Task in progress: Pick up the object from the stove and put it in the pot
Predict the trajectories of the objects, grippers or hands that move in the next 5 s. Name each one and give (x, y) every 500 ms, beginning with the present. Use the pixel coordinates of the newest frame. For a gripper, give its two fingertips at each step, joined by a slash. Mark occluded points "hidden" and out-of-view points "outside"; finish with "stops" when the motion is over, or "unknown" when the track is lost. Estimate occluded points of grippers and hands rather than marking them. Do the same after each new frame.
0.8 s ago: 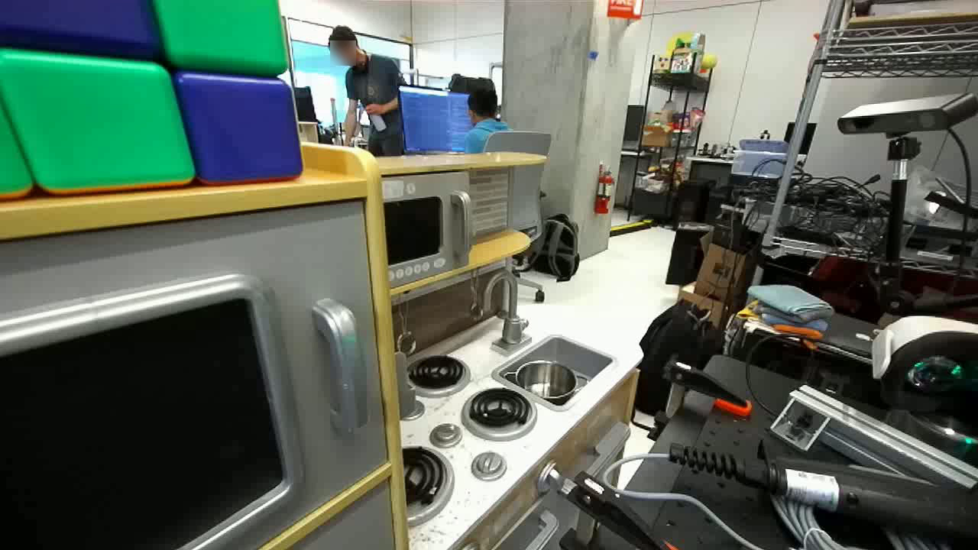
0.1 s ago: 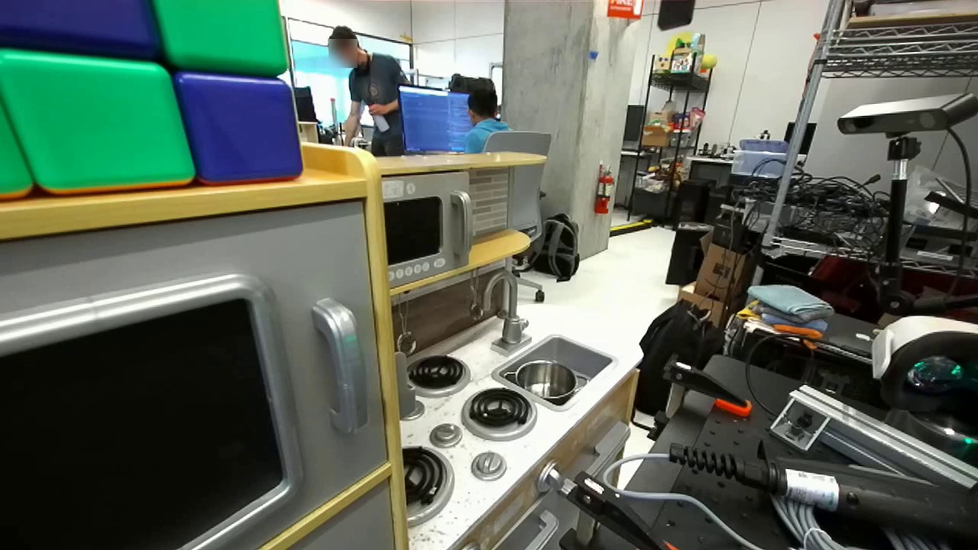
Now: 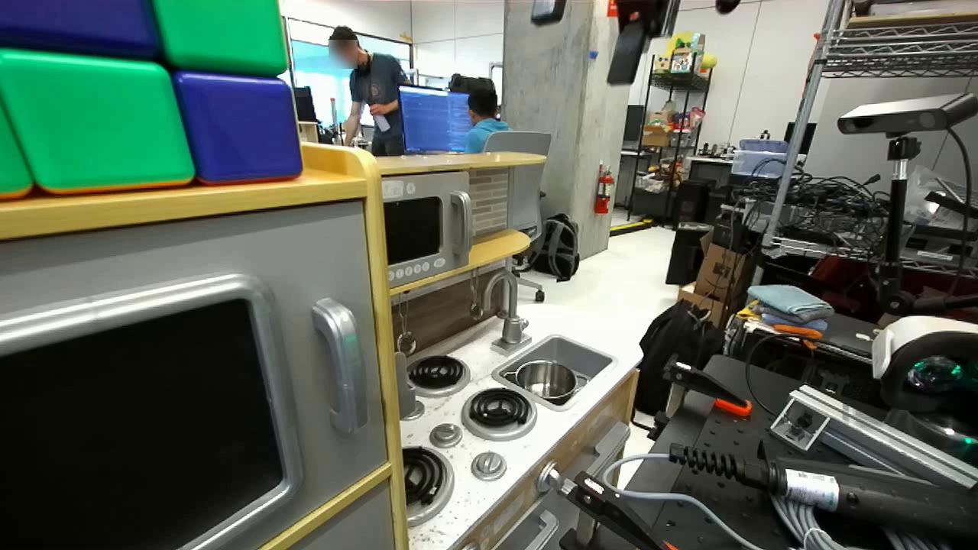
gripper: (622, 79)/(555, 23) (542, 217)/(478, 204) (531, 257)/(472, 253) (525, 271)/(468, 272) (510, 321)/(459, 329) (478, 358)/(425, 364) (479, 358)/(428, 364) (448, 382)/(397, 389) (407, 373)/(357, 374) (408, 373)/(359, 373) (422, 388)/(373, 388)

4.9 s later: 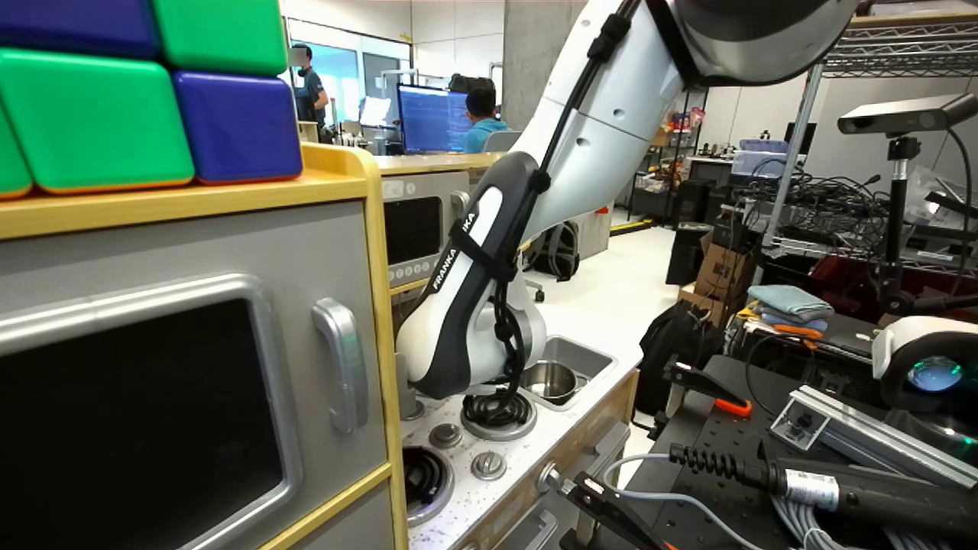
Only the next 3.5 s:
small tan object: hidden hidden hidden hidden hidden (503, 351) (524, 367) (545, 383)
gripper: (420, 386)/(371, 386) (426, 404)/(376, 404) (417, 413)/(378, 413) (393, 418)/(383, 418) (411, 379)/(409, 379) (506, 345)/(505, 345) (534, 366)/(532, 366) (545, 370)/(543, 371)

